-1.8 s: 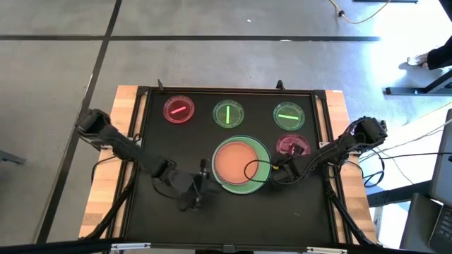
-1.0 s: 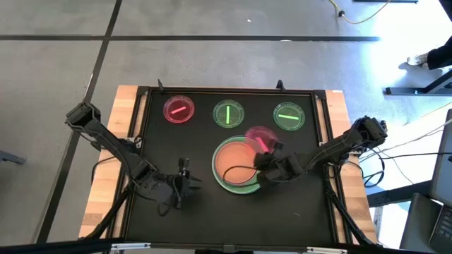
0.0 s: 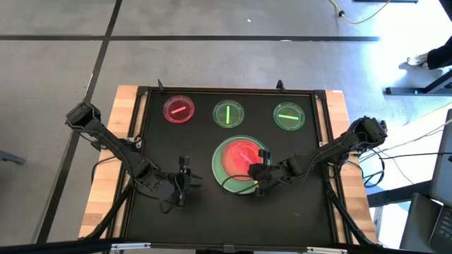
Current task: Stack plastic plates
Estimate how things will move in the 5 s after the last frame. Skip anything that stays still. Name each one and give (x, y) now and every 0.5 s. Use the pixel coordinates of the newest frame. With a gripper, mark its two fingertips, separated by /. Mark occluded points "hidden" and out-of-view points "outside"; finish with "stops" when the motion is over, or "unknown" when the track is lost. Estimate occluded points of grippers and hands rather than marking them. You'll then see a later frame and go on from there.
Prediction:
small translucent green plate: (289, 116) (289, 116) (289, 116) (289, 116) (289, 116) (290, 114) (276, 116) (253, 127) (244, 142) (242, 151) (242, 156)
right gripper: (249, 171)/(249, 173) (251, 168)/(252, 174) (263, 150)/(266, 157) (270, 129)/(275, 134) (281, 117)/(285, 124) (287, 117)/(290, 121) (275, 120)/(277, 123) (253, 134)/(254, 136) (245, 154)/(247, 156) (245, 165)/(246, 167) (243, 169)/(244, 175)

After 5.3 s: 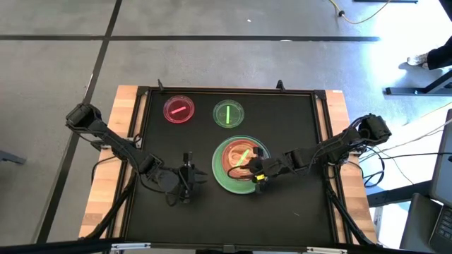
small translucent red plate: (179, 109) (179, 109) (179, 109) (179, 109) (179, 109) (176, 108) (184, 113) (201, 126) (218, 141) (235, 156) (242, 159)
left gripper: (208, 174)/(207, 181) (206, 147)/(208, 156) (192, 131)/(197, 138) (185, 122)/(189, 128) (180, 117)/(183, 123) (179, 116)/(181, 120) (187, 121)/(189, 123) (201, 133)/(202, 136) (213, 148)/(214, 151) (226, 163)/(226, 166) (235, 171)/(234, 174)
right gripper: (240, 167)/(242, 176) (237, 167)/(239, 177) (237, 167)/(239, 177) (237, 167)/(239, 177) (237, 167)/(239, 177) (237, 167)/(239, 177) (237, 167)/(239, 177) (241, 167)/(243, 177) (247, 167)/(248, 177) (252, 167)/(253, 176) (254, 167)/(255, 176)

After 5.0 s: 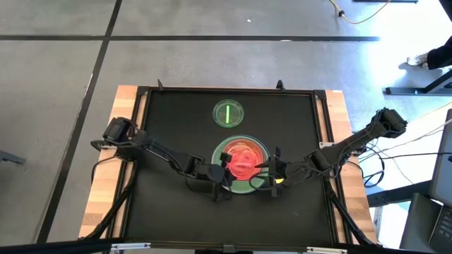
left gripper: (235, 171)/(234, 174) (237, 173)/(234, 180) (223, 160)/(222, 168) (221, 140)/(220, 148) (218, 120)/(218, 128) (219, 118)/(217, 126) (219, 117)/(217, 124) (219, 116)/(217, 122) (220, 116)/(218, 121) (221, 119)/(219, 125) (220, 125)/(218, 132)

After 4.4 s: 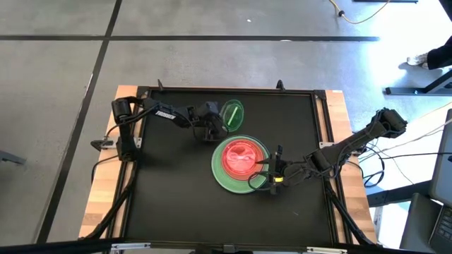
small translucent green plate: (232, 116) (233, 116) (234, 116) (234, 116) (234, 116) (235, 116) (237, 116) (232, 111) (229, 111) (235, 124) (241, 147)
left gripper: (221, 118)/(219, 123) (220, 124)/(218, 131) (219, 130)/(218, 138) (219, 129)/(218, 136) (221, 121)/(219, 128) (223, 117)/(221, 124) (225, 116)/(222, 122) (225, 117)/(223, 120) (222, 117)/(221, 120) (225, 130)/(224, 133) (231, 156)/(230, 159)

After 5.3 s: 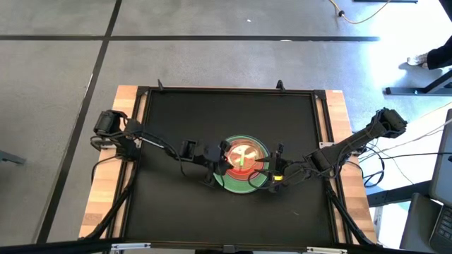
left gripper: (232, 164)/(232, 167) (232, 164)/(232, 167) (231, 162)/(228, 168) (220, 153)/(218, 160) (202, 141)/(201, 146) (189, 136)/(188, 138) (180, 134)/(179, 136) (180, 135)/(179, 138) stops
right gripper: (255, 160)/(254, 170) (254, 162)/(254, 171) (254, 161)/(253, 171) (257, 158)/(256, 168) (262, 148)/(262, 156) (271, 146)/(272, 148) (280, 145)/(281, 147) stops

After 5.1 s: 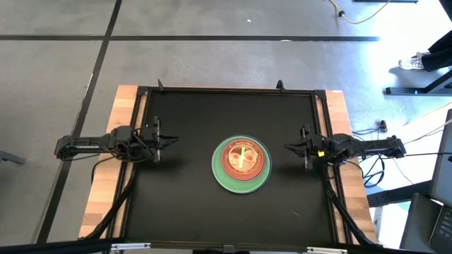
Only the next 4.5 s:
right gripper: (283, 145)/(284, 147) (282, 137)/(283, 139) stops

